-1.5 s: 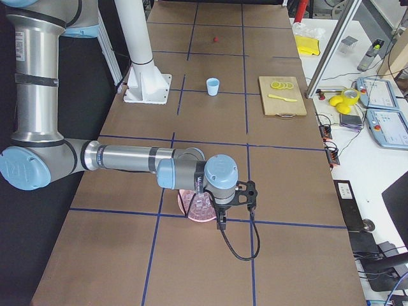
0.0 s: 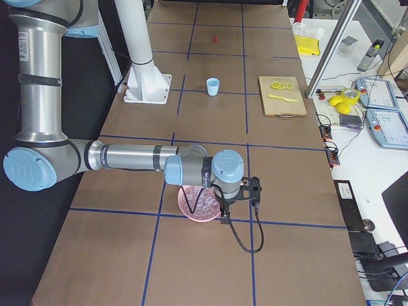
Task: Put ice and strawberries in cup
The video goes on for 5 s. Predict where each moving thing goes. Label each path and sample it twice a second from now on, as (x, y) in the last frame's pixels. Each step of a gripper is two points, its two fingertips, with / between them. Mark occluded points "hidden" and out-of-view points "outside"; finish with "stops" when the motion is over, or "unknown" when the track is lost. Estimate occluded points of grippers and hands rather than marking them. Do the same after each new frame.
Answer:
black robot gripper: (222, 223)/(228, 223) (221, 218)/(226, 218) (219, 213)/(225, 212) (218, 208)/(224, 207) (215, 203)/(222, 202) (214, 202)/(221, 200) (214, 203)/(221, 201) (215, 204)/(222, 201) (213, 204)/(220, 202) stops

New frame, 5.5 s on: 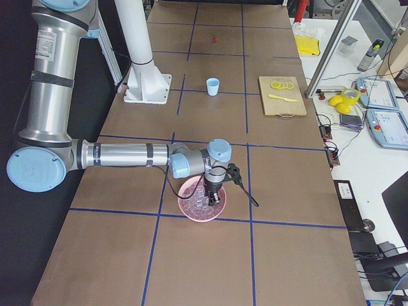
clear ice cube: (214, 204) (216, 202) (229, 183) (242, 162) (236, 130) (229, 99) (218, 85) hidden hidden hidden hidden
black robot gripper: (211, 205)/(217, 203) (213, 203)/(219, 201) (225, 184)/(231, 182) (239, 163)/(244, 162) (233, 132)/(238, 130) (227, 100)/(230, 98) (217, 86)/(218, 83) (213, 80)/(214, 78) (213, 80)/(214, 77) (212, 79)/(214, 76) (214, 81)/(216, 79)

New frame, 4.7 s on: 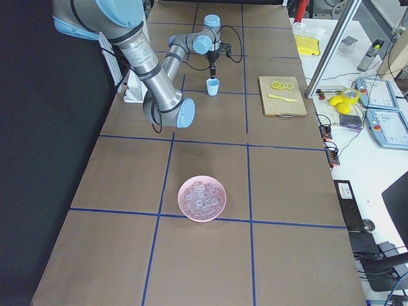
black robot gripper: (212, 78)/(214, 76) (215, 83)/(217, 81) (219, 88)/(220, 86) (216, 115)/(219, 113) (212, 147)/(216, 145) (208, 179)/(214, 177) (207, 184)/(213, 183) (206, 190)/(212, 188) (205, 194)/(211, 191) (204, 196)/(210, 193) (203, 198)/(209, 195)

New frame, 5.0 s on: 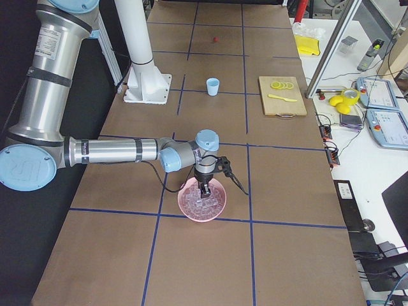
clear ice cube: (205, 197) (205, 197) (205, 196) (205, 187) (206, 174) (213, 144) (220, 113) (225, 84) (218, 75) hidden hidden
black robot gripper: (203, 198)/(209, 195) (202, 198)/(208, 195) (202, 198)/(207, 195) (202, 188)/(208, 186) (204, 176)/(209, 173) (211, 145)/(215, 142) (218, 114)/(221, 112) (223, 86)/(226, 83) (217, 76)/(219, 73) stops

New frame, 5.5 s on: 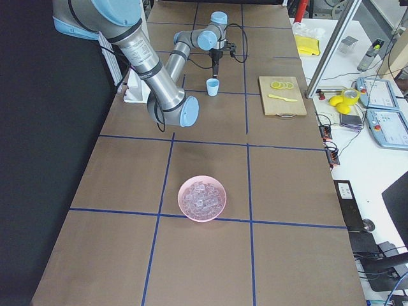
black robot gripper: (214, 78)/(215, 76) (215, 86)/(217, 83) (216, 116)/(219, 113) (215, 147)/(220, 144) (211, 174)/(216, 172) (206, 201)/(213, 199) (204, 208)/(210, 206) (201, 209)/(208, 207) stops

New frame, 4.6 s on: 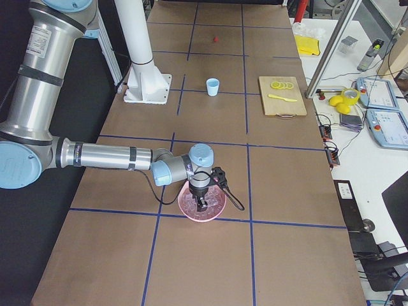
clear ice cube: (203, 210) (203, 207) (205, 201) (216, 162) (228, 114) (222, 90) (218, 80) (215, 79) (214, 80) hidden hidden
black robot gripper: (199, 211)/(206, 209) (200, 208)/(206, 206) (202, 202)/(208, 200) (213, 163)/(218, 161) (225, 115)/(230, 113) (220, 91)/(223, 88) (217, 81)/(219, 79) (215, 80)/(217, 77) (213, 81)/(215, 78) (213, 82)/(215, 78) (220, 89)/(223, 86)

